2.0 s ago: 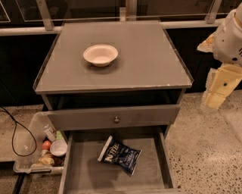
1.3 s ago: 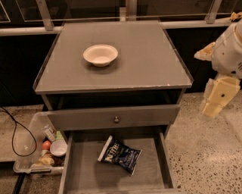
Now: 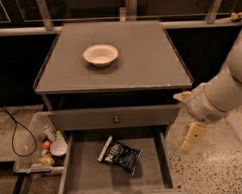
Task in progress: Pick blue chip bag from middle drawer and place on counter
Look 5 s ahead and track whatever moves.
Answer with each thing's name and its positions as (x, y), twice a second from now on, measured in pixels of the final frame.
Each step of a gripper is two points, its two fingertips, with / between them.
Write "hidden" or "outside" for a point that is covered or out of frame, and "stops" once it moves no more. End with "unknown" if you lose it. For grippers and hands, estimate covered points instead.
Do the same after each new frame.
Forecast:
robot gripper: (174, 97)/(183, 152) (163, 113)/(165, 163) (155, 124)/(150, 169) (150, 128)/(143, 169) (147, 130)/(140, 170) (143, 133)/(136, 170) (139, 135)/(131, 170) (135, 138)/(127, 174) (132, 140)/(123, 175) (130, 143)/(123, 170) (128, 147)/(123, 164)

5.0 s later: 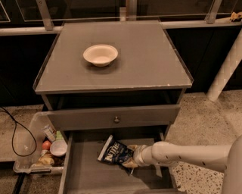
blue chip bag: (119, 154) (119, 154) (119, 153) (120, 153) (121, 153) (127, 144) (137, 135) (142, 118) (143, 105) (146, 94) (152, 84)
robot gripper: (128, 147)/(123, 164) (127, 147)/(123, 162) (128, 148)/(124, 161) (128, 149)/(125, 160) (129, 150)/(127, 160) (137, 141)/(135, 151) (147, 131)/(146, 142) (154, 114)/(153, 126) (155, 100)/(154, 111) (158, 87)/(157, 98) (165, 78)/(164, 90)

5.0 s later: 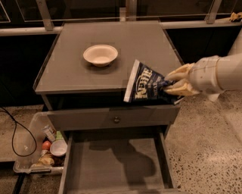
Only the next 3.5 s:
blue chip bag: (152, 84) (155, 55) (149, 34) (139, 34) (137, 47) (136, 57) stops
robot gripper: (165, 78)/(164, 90) (171, 47)/(170, 61) (163, 26)/(162, 38) (150, 26)/(150, 37) (147, 39)/(147, 49) (146, 50)/(145, 59) stops

